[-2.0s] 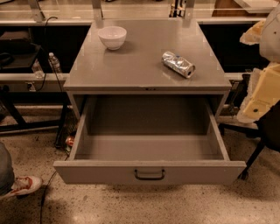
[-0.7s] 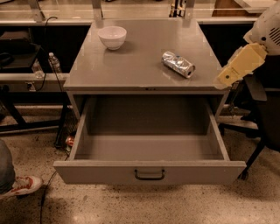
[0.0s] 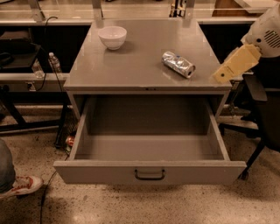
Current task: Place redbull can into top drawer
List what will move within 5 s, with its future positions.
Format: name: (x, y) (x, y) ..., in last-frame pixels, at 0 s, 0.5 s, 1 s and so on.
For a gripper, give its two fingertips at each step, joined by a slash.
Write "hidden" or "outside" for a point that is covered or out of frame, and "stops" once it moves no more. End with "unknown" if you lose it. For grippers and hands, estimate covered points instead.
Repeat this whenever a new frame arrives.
silver redbull can: (178, 65) (178, 65) (178, 65) (178, 65) (178, 65) (178, 65) (178, 65) (178, 64) (178, 62) (181, 59) (187, 55)
yellow-fingered gripper: (211, 80)/(217, 72) (205, 75)/(209, 70) (201, 70)/(204, 67) (197, 70)/(200, 66) (189, 69)/(192, 66) (182, 71)/(187, 65) (175, 73)/(181, 64) (174, 71)/(181, 61) (177, 69)/(183, 59) (180, 67)/(187, 57) (186, 63)/(192, 53)

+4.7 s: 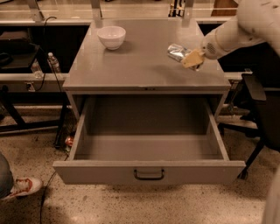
silver redbull can: (184, 57) (189, 54) (190, 60) (189, 70) (183, 88) (182, 91) (178, 100) (172, 112) (162, 118) (155, 124) (152, 129)
yellow-fingered gripper: (183, 65)/(189, 55) (188, 63)/(194, 53) (190, 69)/(196, 58) (193, 81)/(197, 68) (189, 98)/(192, 84) (187, 101)/(190, 87) (183, 110)/(186, 97) (175, 121)/(180, 109) (164, 126)/(169, 115) (156, 131)/(161, 121) (154, 137)/(159, 126)

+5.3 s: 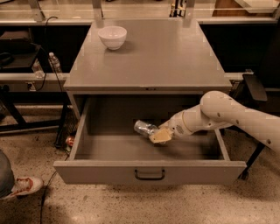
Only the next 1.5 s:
yellow-fingered gripper: (152, 140)/(157, 129) (151, 140)/(157, 130) (150, 140)/(157, 129) (155, 143)/(162, 132)

